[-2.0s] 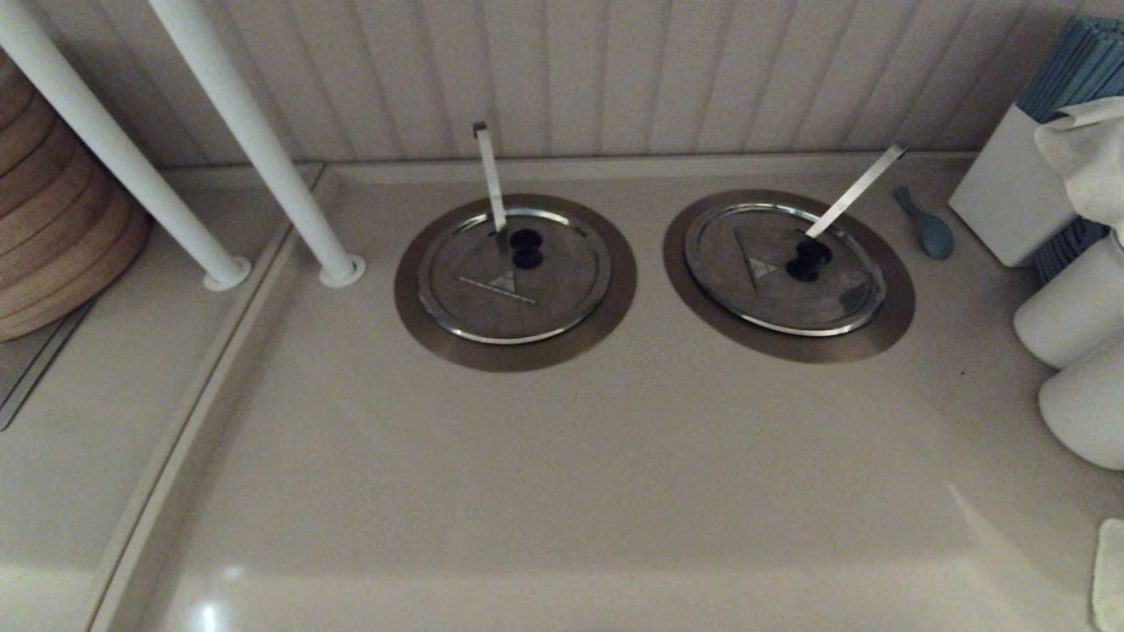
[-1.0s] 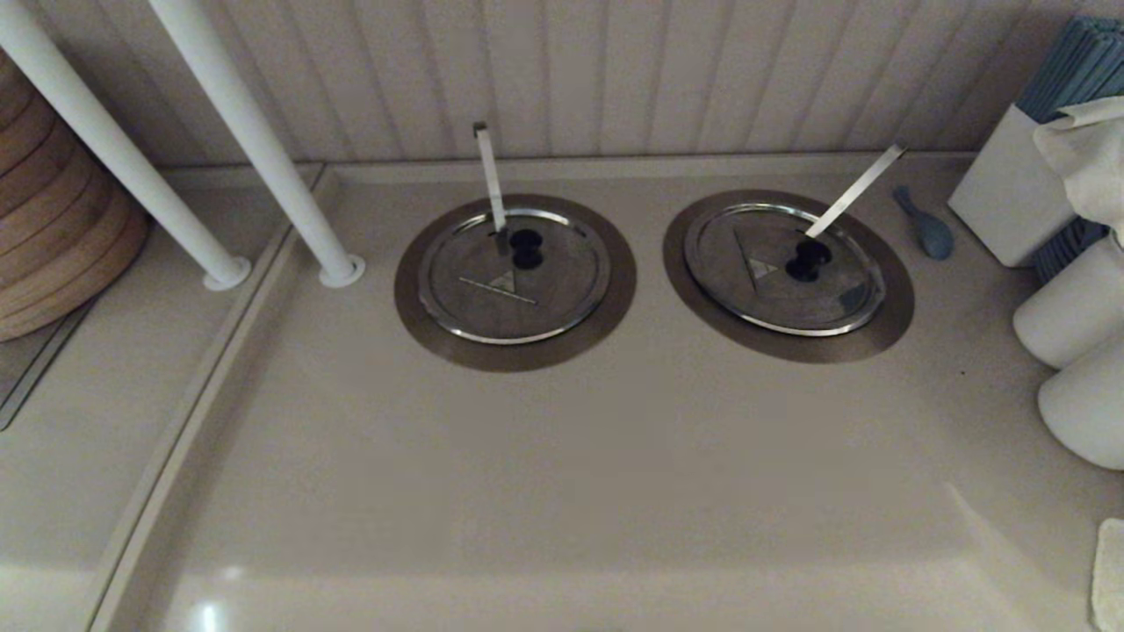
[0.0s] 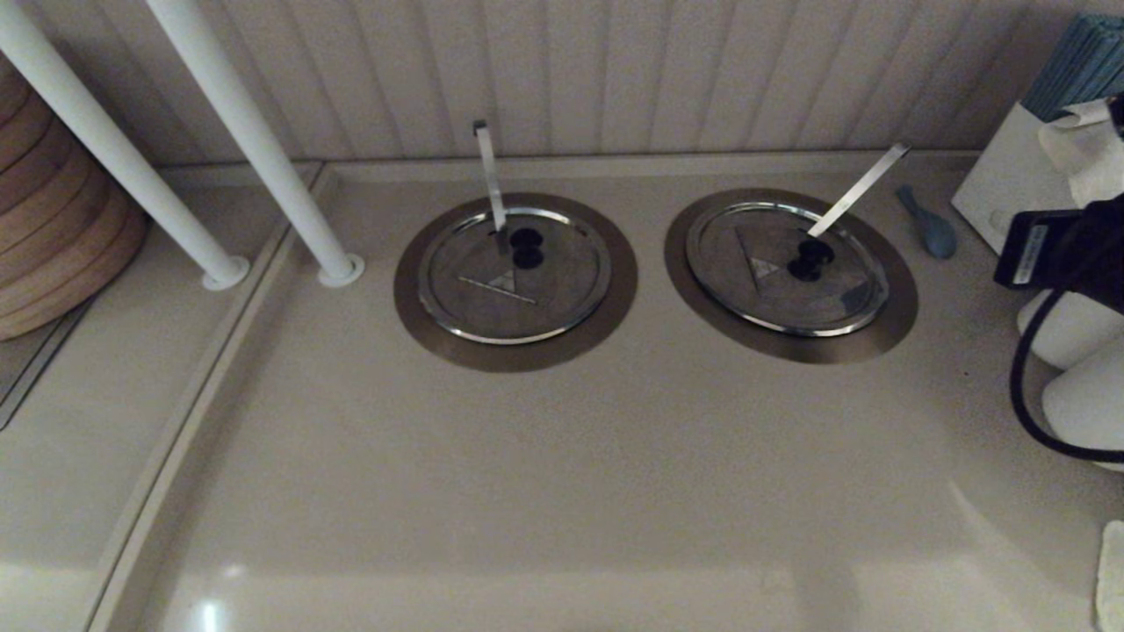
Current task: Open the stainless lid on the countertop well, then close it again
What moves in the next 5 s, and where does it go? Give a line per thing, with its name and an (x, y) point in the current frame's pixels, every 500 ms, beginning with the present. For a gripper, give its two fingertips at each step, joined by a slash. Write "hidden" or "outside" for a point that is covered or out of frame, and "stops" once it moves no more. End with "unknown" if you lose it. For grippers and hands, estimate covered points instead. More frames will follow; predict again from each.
stainless hinged lid with black knob: (785, 269) (785, 269) (785, 269) (785, 269) (785, 269) (785, 269) (785, 269) (785, 269) (785, 269) (785, 269) (820, 267)
steel ladle: (855, 193) (855, 193) (855, 193) (855, 193) (855, 193) (855, 193) (855, 193) (855, 193) (855, 193) (855, 193) (888, 192)
robot's right gripper: (1000, 220)/(1002, 220) (895, 271)/(897, 270) (906, 258)/(908, 257) (911, 259)/(913, 259) (880, 265)/(883, 265) (851, 261)/(911, 255) (845, 257)/(918, 253) (858, 248)/(932, 244) (856, 241)/(933, 237) (847, 247)/(923, 242) (845, 249)/(920, 244)

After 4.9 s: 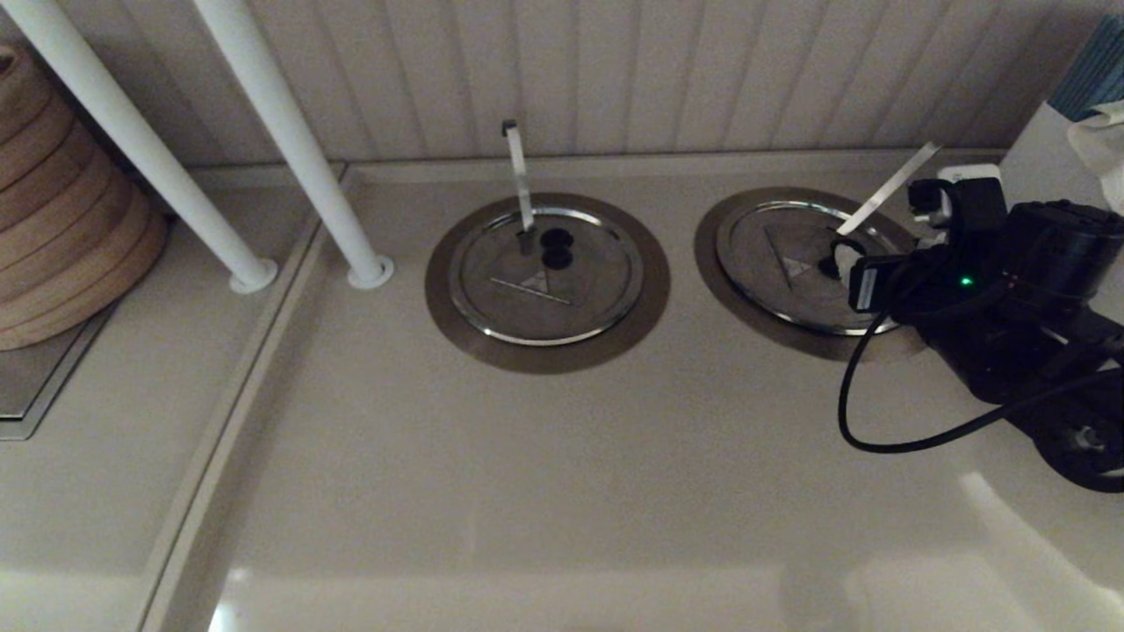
stainless hinged lid with black knob: (817, 267) (840, 269) stops
steel ladle: (885, 191) (908, 193) stops
robot's right gripper: (845, 249)/(920, 244) (844, 251)/(919, 246) (847, 256)/(918, 253) (866, 236)/(935, 242) (869, 235)/(937, 244) (861, 246)/(927, 256) (854, 255)/(916, 268) (845, 255)/(906, 269) (840, 260)/(901, 273) stops

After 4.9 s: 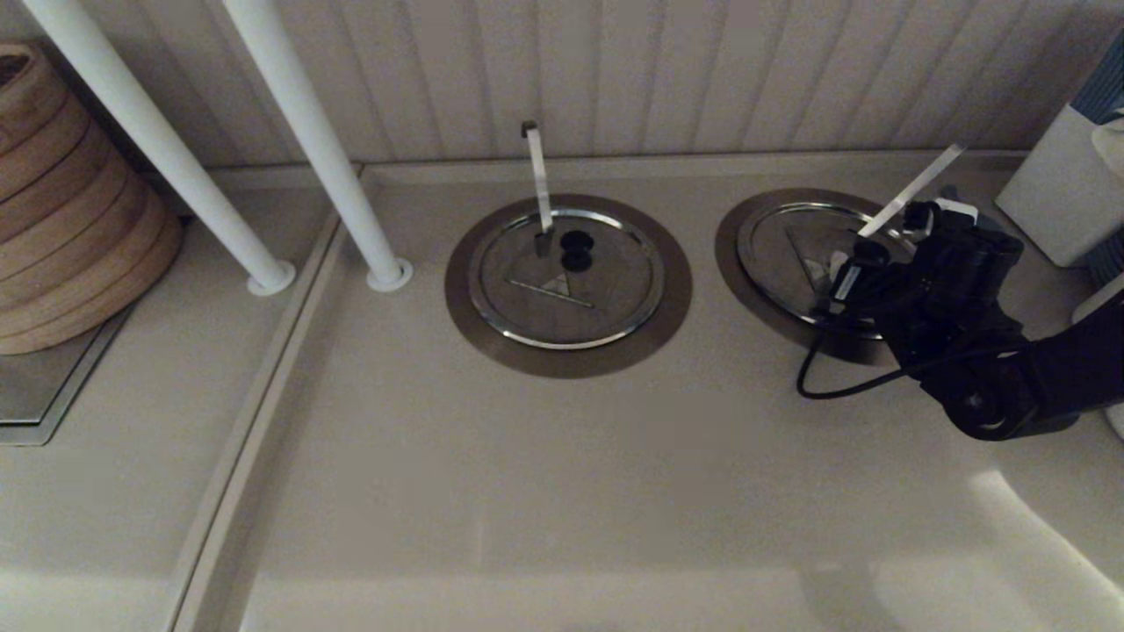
robot's right gripper: (838, 256)/(898, 270) (831, 252)/(891, 266) (832, 249)/(892, 263) (844, 250)/(904, 263) (831, 252)/(888, 264) (823, 249)/(880, 260) (824, 244)/(882, 255) (829, 235)/(888, 246) (827, 232)/(887, 244) (828, 246)/(886, 257) (798, 256)/(856, 263)

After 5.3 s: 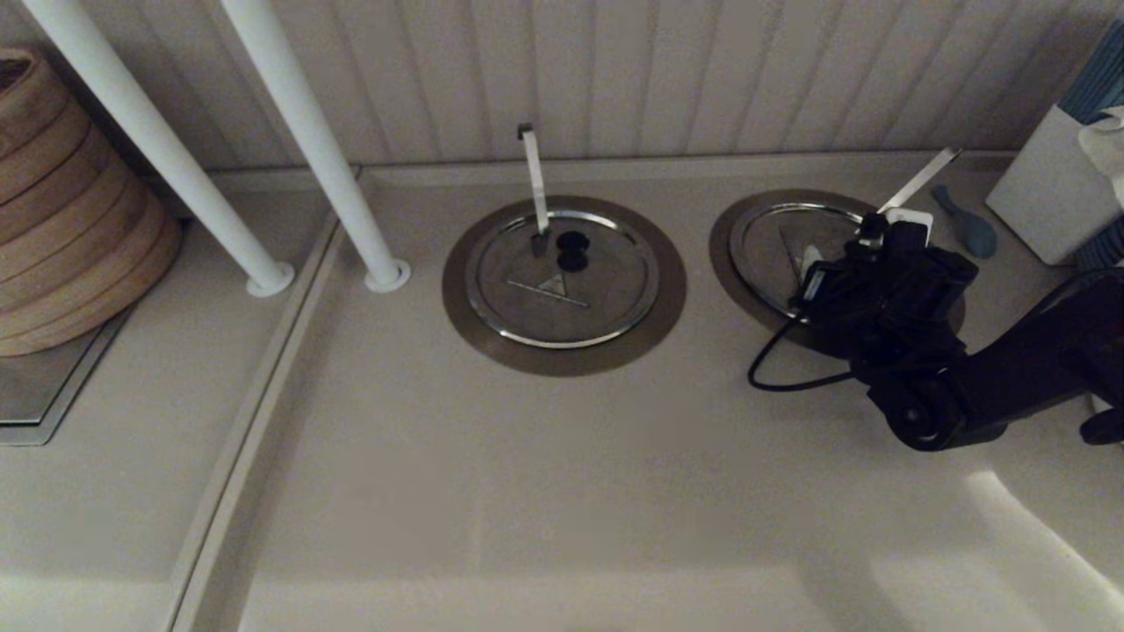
steel ladle: (904, 195) (889, 183) (873, 172) (884, 178) (890, 188) (896, 192) stops
robot's right gripper: (794, 258)/(852, 266) (799, 253)/(857, 260) (802, 246)/(862, 253) (814, 248)/(874, 256) (825, 254)/(885, 262) (821, 269)/(882, 276) (819, 280)/(880, 286) (824, 270)/(885, 276) (821, 266)/(881, 274) (822, 259)/(883, 267) (826, 251)/(888, 259)

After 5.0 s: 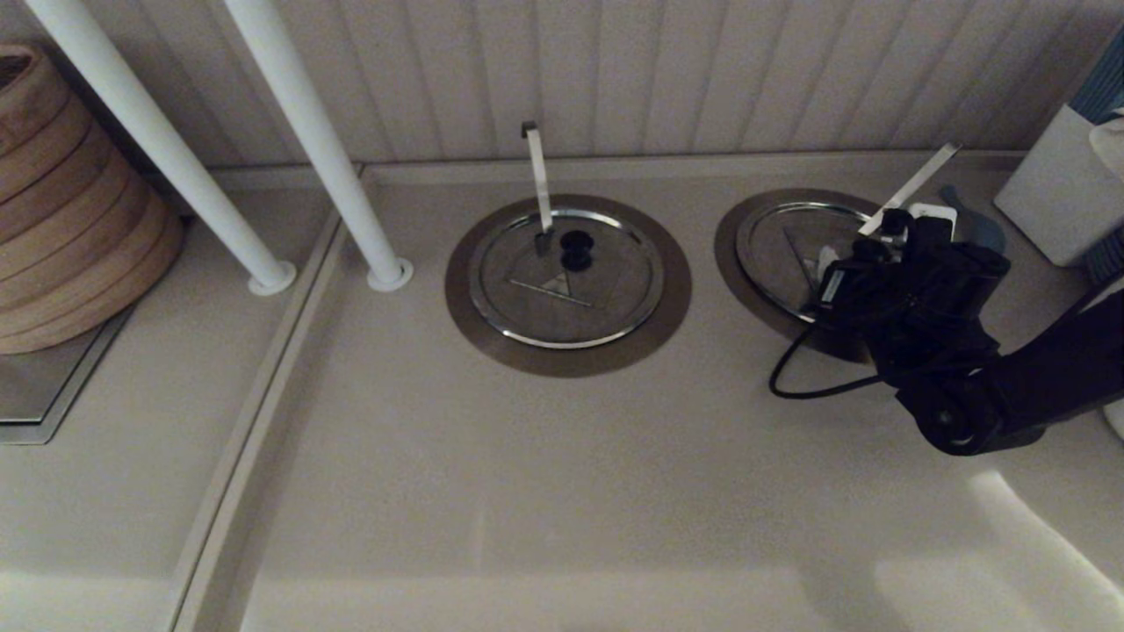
robot's right gripper: (826, 251)/(888, 259) (830, 244)/(892, 253) (834, 251)/(896, 260) (825, 254)/(885, 264) (814, 255)/(874, 264) (818, 248)/(878, 258) (821, 240)/(882, 250) (812, 234)/(875, 244) (805, 228)/(868, 238) (793, 228)/(856, 237) (788, 225)/(851, 234)

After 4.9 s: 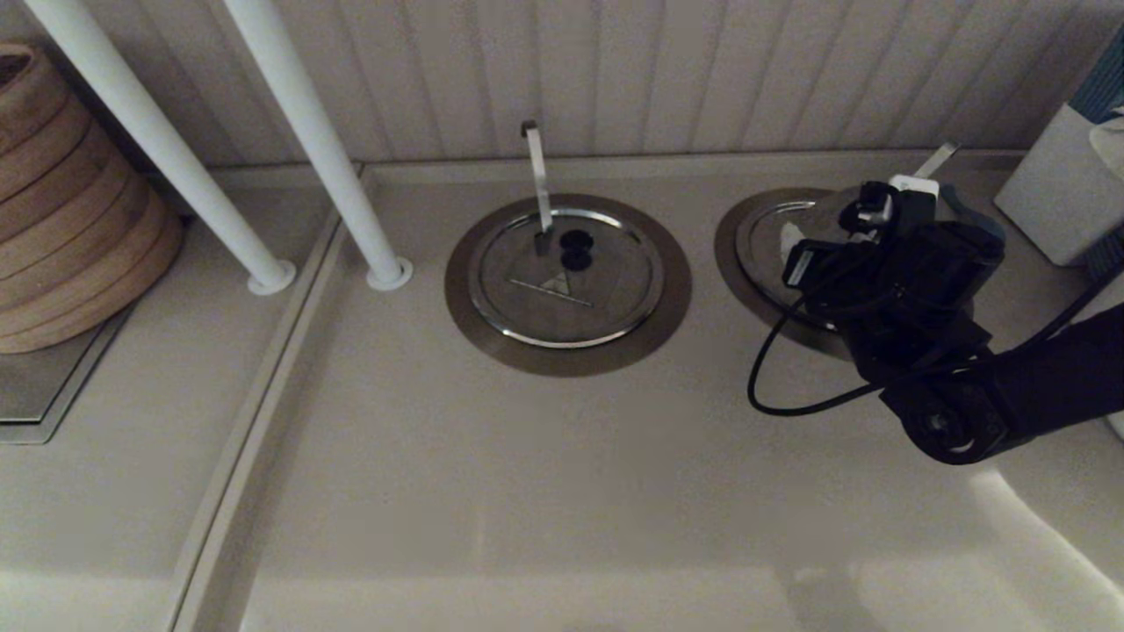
robot's right gripper: (788, 226)/(851, 235) (788, 226)/(851, 234) (784, 224)/(848, 232) (771, 219)/(836, 225) (730, 244)/(794, 245) (710, 257)/(775, 257) (701, 253)/(769, 252) (807, 190)/(888, 186) (867, 141)/(944, 140) (876, 143)/(943, 145) (891, 173)/(959, 177)

